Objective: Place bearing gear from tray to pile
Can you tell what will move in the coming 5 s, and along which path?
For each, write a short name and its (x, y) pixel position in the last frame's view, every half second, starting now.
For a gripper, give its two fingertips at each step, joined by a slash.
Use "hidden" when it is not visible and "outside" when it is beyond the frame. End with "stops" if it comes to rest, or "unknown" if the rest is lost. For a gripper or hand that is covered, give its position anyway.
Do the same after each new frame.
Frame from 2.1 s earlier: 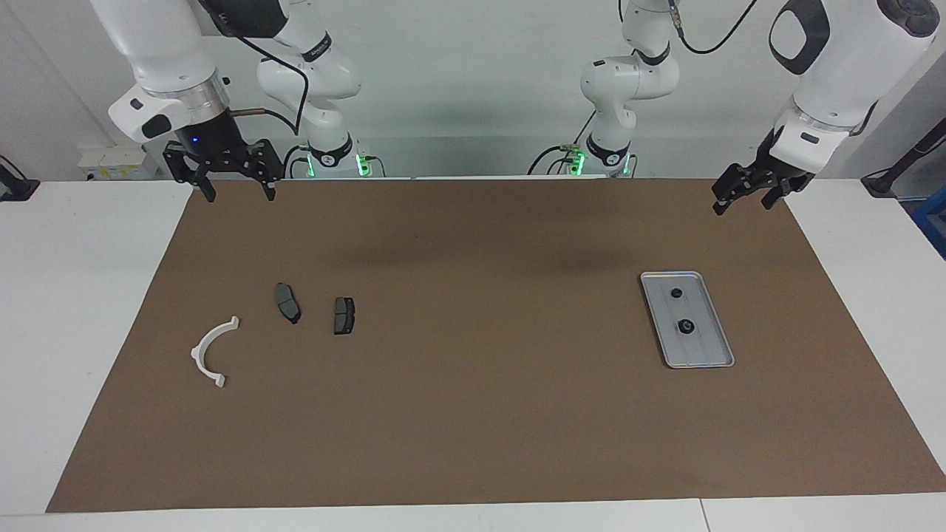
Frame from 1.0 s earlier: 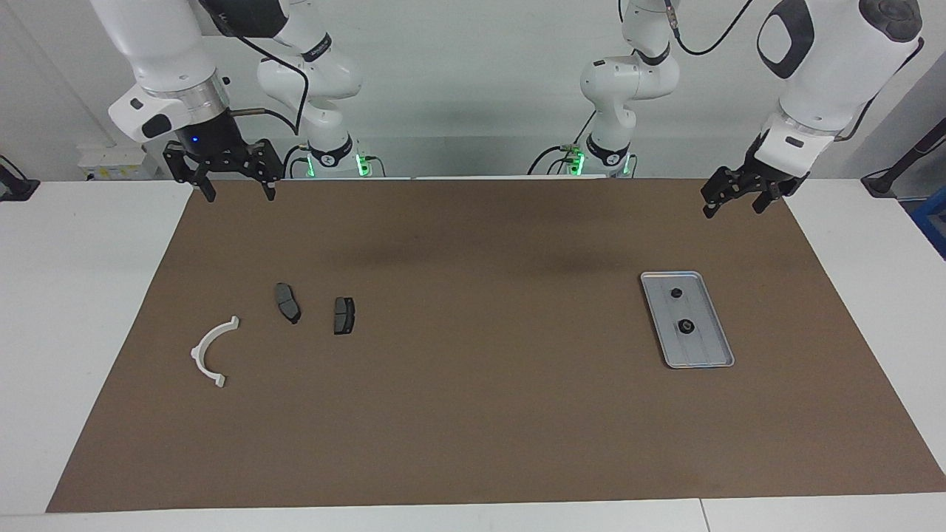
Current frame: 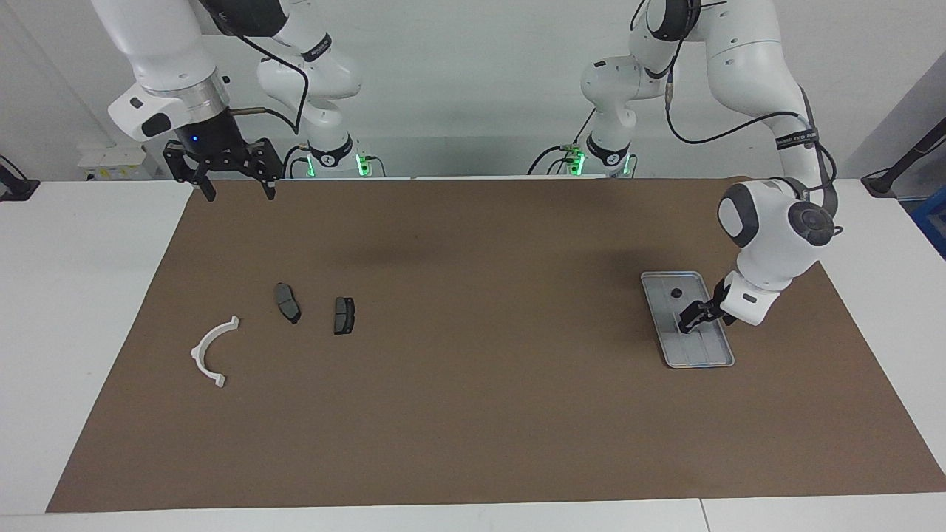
large black bearing gear: (686, 327) (686, 327) (686, 327) (686, 327) (686, 327) (607, 325) (518, 320) (510, 317) stops
robot's left gripper: (690, 329)/(727, 322) (680, 330)/(707, 324) (678, 330)/(703, 324) (674, 331)/(696, 326) (679, 329)/(692, 326) (612, 330)/(624, 323) (510, 323)/(522, 316) (505, 324)/(516, 317) (504, 324)/(516, 317) (507, 322)/(537, 303) (617, 287)/(654, 278)
robot's right gripper: (214, 198)/(269, 196) (213, 194)/(268, 193) (212, 194)/(268, 193) (213, 194)/(268, 193) (213, 194)/(268, 193) (213, 194)/(268, 193) (215, 195)/(270, 194) (241, 214)/(293, 211) (306, 231)/(353, 232) (351, 253)/(395, 259) (414, 272)/(453, 283)

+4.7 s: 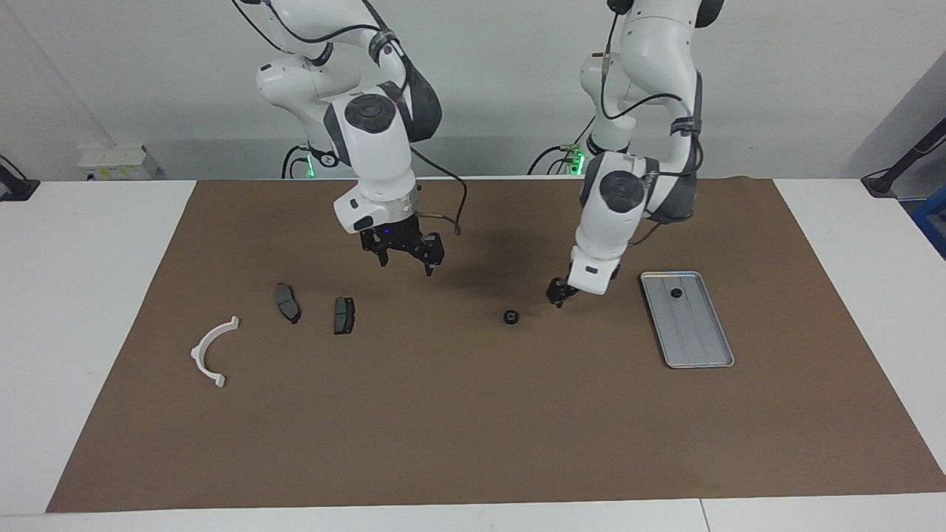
large black bearing gear: (510, 316) (510, 316) (510, 316) (510, 316) (510, 316) (510, 316) (510, 316) (510, 316) (510, 316) (461, 304) (321, 323)
small black bearing gear: (676, 293) (676, 293) (676, 293) (676, 293) (676, 293) (676, 293) (676, 293) (680, 291) (687, 290) (663, 292) (571, 298)
robot's left gripper: (552, 308)/(586, 293) (654, 283)/(691, 279) (662, 293)/(695, 291) (666, 293)/(692, 290) (668, 294)/(693, 291) (667, 295)/(689, 292) (670, 295)/(685, 293) (676, 294)/(685, 293) (687, 291)/(696, 290) (666, 295)/(675, 293) (572, 300)/(581, 296)
robot's right gripper: (384, 264)/(426, 272) (433, 279)/(472, 291) (472, 301)/(510, 315) (490, 311)/(528, 326) (494, 310)/(530, 325) (496, 307)/(532, 322) (500, 310)/(527, 321) (507, 313)/(520, 319) (506, 313)/(519, 319) (465, 300)/(481, 305) (310, 320)/(329, 318)

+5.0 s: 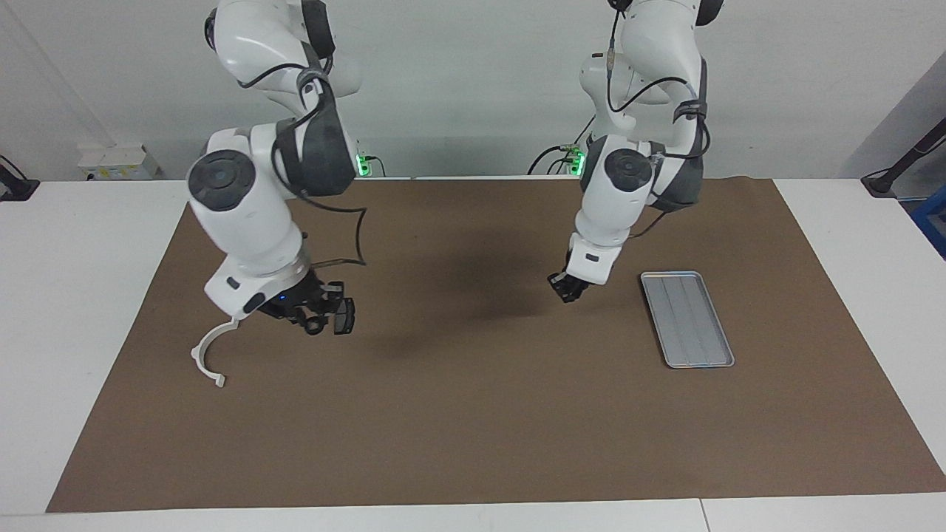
large black bearing gear: (313, 325) (279, 377) (278, 393) stops
small black bearing gear: (566, 299) (508, 315) (498, 313) (498, 312) (498, 312) (498, 312) (498, 312) (498, 312) (498, 312) (496, 312) (446, 325)
robot's left gripper: (568, 300)/(577, 297) (504, 319)/(512, 315) (498, 317)/(506, 314) (493, 316)/(501, 312) (503, 321)/(530, 306) (643, 279)/(679, 262) (688, 242)/(725, 228) (695, 230)/(733, 217) (688, 227)/(727, 216) (688, 228)/(726, 217) (696, 221)/(735, 210)
robot's right gripper: (306, 322)/(325, 320) (270, 375)/(287, 372) (269, 391)/(286, 388) (263, 390)/(299, 384) (283, 354)/(330, 348) (408, 295)/(451, 306) (474, 290)/(512, 303) (481, 302)/(518, 315) (480, 306)/(512, 317) (489, 312)/(499, 315) (466, 316)/(475, 320)

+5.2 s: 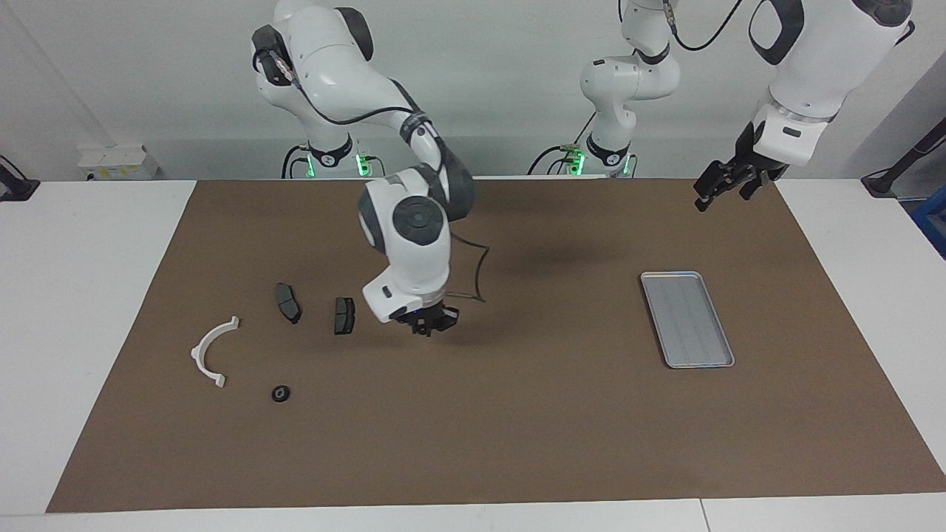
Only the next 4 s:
small black bearing gear: (424, 331) (325, 368) stops
robot's right gripper: (416, 331)/(427, 333) (313, 371)/(324, 370) (320, 372)/(331, 371) (307, 369)/(346, 366) (290, 358)/(336, 354) (265, 335)/(315, 330) (230, 245)/(286, 241) (220, 178)/(276, 175) (224, 185)/(279, 182)

